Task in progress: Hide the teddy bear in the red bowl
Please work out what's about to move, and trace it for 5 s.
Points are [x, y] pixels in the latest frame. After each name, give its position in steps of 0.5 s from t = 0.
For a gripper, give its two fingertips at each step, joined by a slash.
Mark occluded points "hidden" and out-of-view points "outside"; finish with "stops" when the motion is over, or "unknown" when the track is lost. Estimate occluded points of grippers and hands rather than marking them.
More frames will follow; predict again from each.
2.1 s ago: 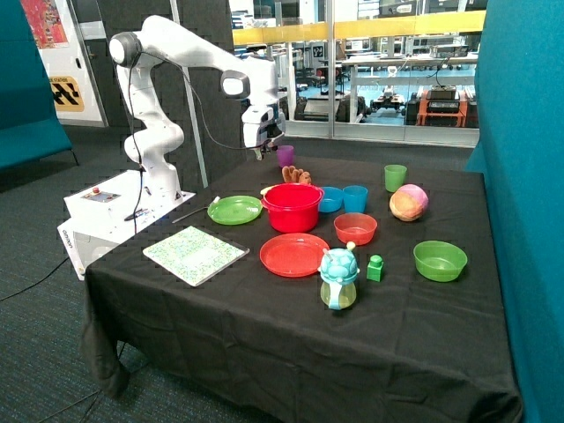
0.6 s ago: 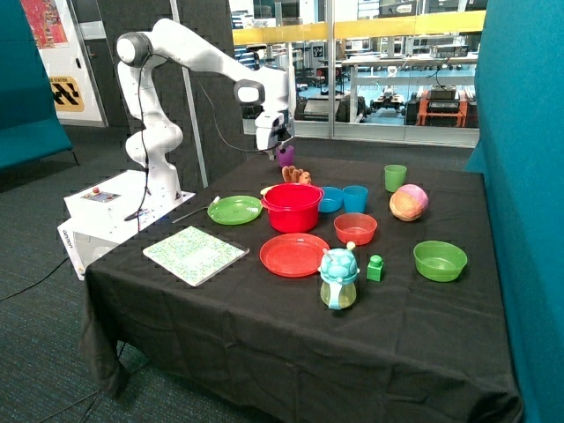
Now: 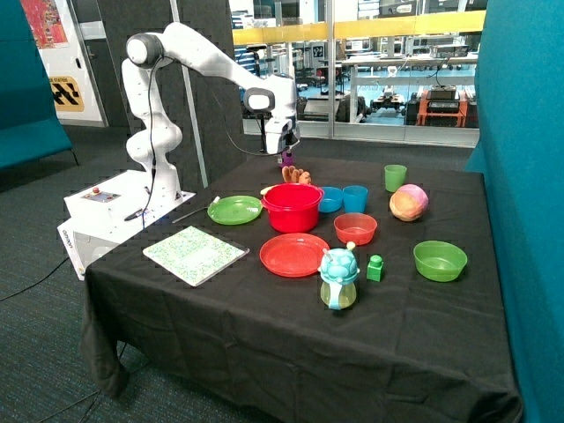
brown teddy bear: [296, 176] [296, 176] [296, 176] [296, 176] [296, 177] [297, 178] [297, 179] [298, 177] [297, 167] [295, 155] [293, 159]
gripper: [283, 163]/[290, 158] [288, 168]/[296, 161] [293, 173]/[299, 166] [293, 177]/[300, 170] [296, 182]/[302, 175] [298, 186]/[304, 179] [301, 184]/[302, 183] [301, 183]/[301, 182] [297, 171]/[297, 170] [296, 160]/[296, 159] [293, 157]/[294, 156]

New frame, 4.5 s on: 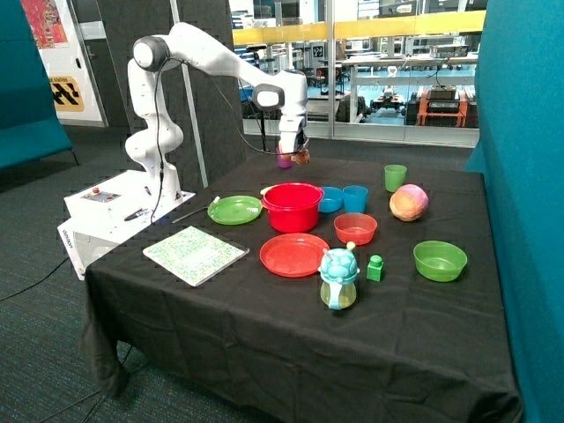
brown teddy bear: [295, 155] [293, 159] [291, 163] [291, 169] [294, 183] [296, 195] [293, 201] [291, 201] stops
gripper: [296, 160]/[296, 159] [293, 157]/[294, 156] [290, 163]/[290, 162] [289, 172]/[291, 171] [292, 187]/[294, 186] [296, 198]/[297, 197] [292, 207]/[293, 206] [288, 209]/[290, 207] stops

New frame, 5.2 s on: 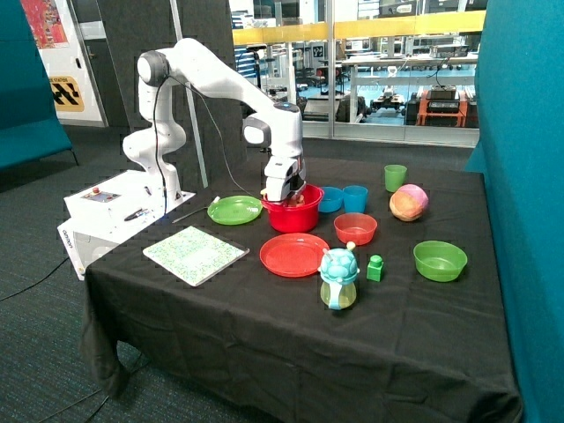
gripper: [285, 208]/[292, 201] [283, 209]/[293, 199] [283, 203]/[292, 192] [282, 189]/[290, 179] [272, 176]/[280, 168] [258, 170]/[266, 162] [248, 170]/[255, 163] [244, 176]/[250, 170] [239, 185]/[245, 178] [235, 191]/[241, 184] [236, 198]/[242, 191]

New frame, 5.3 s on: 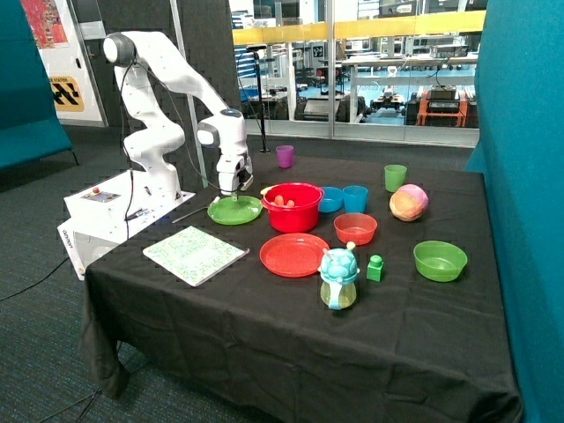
green plate: [235, 210] [235, 210] [235, 210] [235, 210] [234, 211] [234, 210] [238, 204] [241, 199] [246, 189] [253, 179] [265, 169]
gripper: [237, 200]/[243, 193] [239, 202]/[245, 196] [240, 204]/[244, 199] [241, 204]/[244, 201] [242, 203]/[244, 201] [243, 202]/[244, 201] [245, 194]/[245, 193] [248, 183]/[248, 183] [251, 173]/[251, 173] [255, 164]/[255, 164] [264, 155]/[264, 155]

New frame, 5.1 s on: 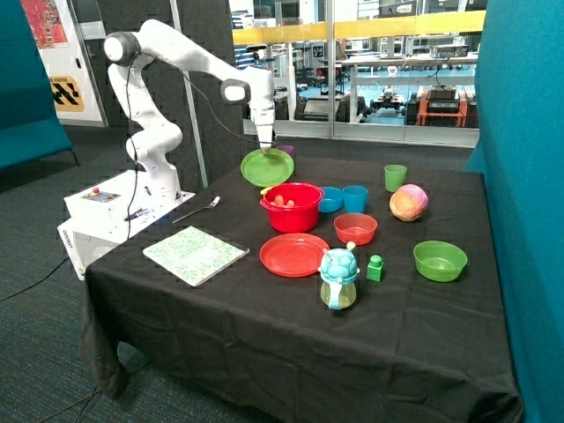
green plate: [267, 167] [275, 160] [281, 154] [282, 158] [283, 165] [288, 172] [293, 180] [295, 184] stops
gripper: [266, 153]/[266, 153] [273, 145]/[273, 145] [278, 139]/[278, 139] [283, 139]/[283, 139] [285, 148]/[285, 148] [291, 154]/[291, 154] [296, 162]/[296, 162] [298, 168]/[298, 168] [296, 171]/[296, 170] [293, 170]/[293, 170] [290, 174]/[291, 167]

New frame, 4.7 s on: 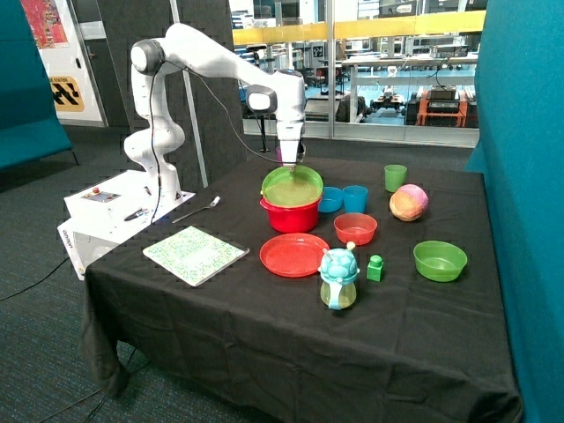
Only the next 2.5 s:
gripper: [292, 171]/[292, 169] [289, 175]/[291, 167] [286, 175]/[288, 166] [277, 167]/[280, 158] [271, 160]/[273, 152] unknown

